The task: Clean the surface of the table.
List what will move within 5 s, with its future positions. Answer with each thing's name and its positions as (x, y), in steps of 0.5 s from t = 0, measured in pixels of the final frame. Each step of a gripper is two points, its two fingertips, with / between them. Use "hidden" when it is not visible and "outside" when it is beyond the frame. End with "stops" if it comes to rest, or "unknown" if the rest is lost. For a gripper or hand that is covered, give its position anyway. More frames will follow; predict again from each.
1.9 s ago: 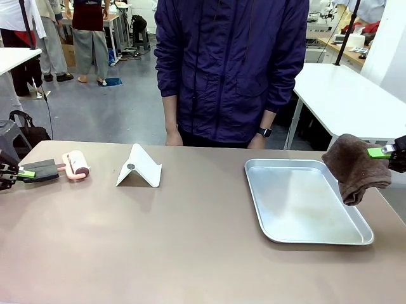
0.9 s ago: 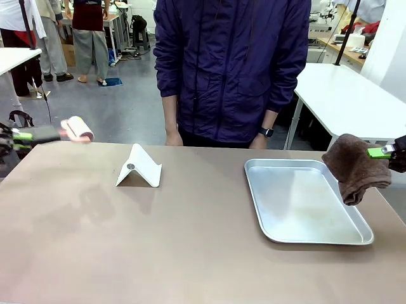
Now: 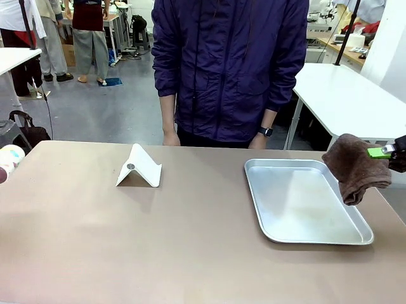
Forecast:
pink lint roller with black handle: (8, 163) (9, 157) (13, 153) (22, 149) (30, 146) (50, 141) (83, 135) (105, 132) (102, 132) (121, 129) (138, 135)
brown cloth: (356, 167) (356, 167) (347, 168) (326, 168) (305, 169) (274, 170) (241, 169) (229, 165) (229, 164) (225, 166) (226, 170)
robot's left gripper: outside outside outside outside outside (2, 134)/(1, 139) (49, 116)/(46, 120) (81, 121)/(78, 125) (74, 122)/(70, 126) (96, 114)/(92, 117) (124, 120)/(118, 122)
robot's right gripper: (367, 156)/(368, 154) (367, 156)/(368, 154) (367, 156)/(368, 154) (367, 156)/(368, 154) (343, 153)/(344, 151) (272, 169)/(272, 168) (237, 156)/(236, 155) (231, 157)/(230, 156) (231, 156)/(230, 155) (224, 156)/(223, 155) (226, 163)/(224, 161)

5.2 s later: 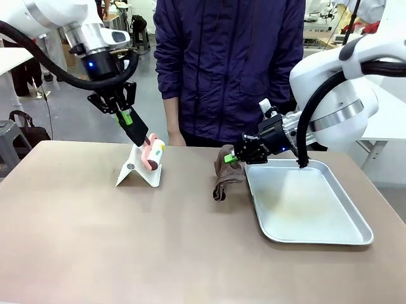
pink lint roller with black handle: (143, 139) (144, 139) (143, 146) (143, 152) (143, 155) (144, 157) (145, 156) (146, 157) (145, 158) stops
brown cloth: (228, 172) (232, 173) (231, 174) (230, 176) (230, 176) (227, 177) (226, 180) (225, 181) (227, 182) (231, 186) (235, 190)
robot's left gripper: (130, 125)/(125, 126) (134, 125)/(128, 127) (133, 131)/(128, 133) (131, 136)/(126, 138) (132, 139)/(126, 141) (133, 143)/(127, 144) (133, 142)/(128, 144) (134, 144)/(129, 146) (141, 141)/(121, 147) (138, 135)/(114, 143) (131, 124)/(104, 134)
robot's right gripper: (227, 163)/(226, 161) (230, 163)/(229, 162) (229, 166)/(228, 165) (229, 166)/(227, 165) (229, 167)/(228, 166) (225, 168)/(224, 167) (224, 170)/(222, 169) (223, 170)/(222, 169) (232, 176)/(219, 160) (233, 178)/(220, 162) (238, 182)/(217, 171)

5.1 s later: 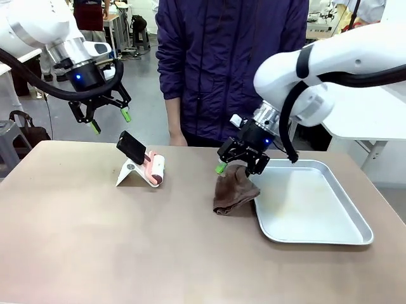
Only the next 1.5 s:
robot's left gripper: (129, 122)/(102, 134) (115, 115)/(88, 129) (101, 110)/(76, 128) (51, 83)/(42, 114)
robot's right gripper: (241, 182)/(218, 173) (242, 155)/(218, 152) (239, 153)/(222, 139) (294, 145)/(299, 125)

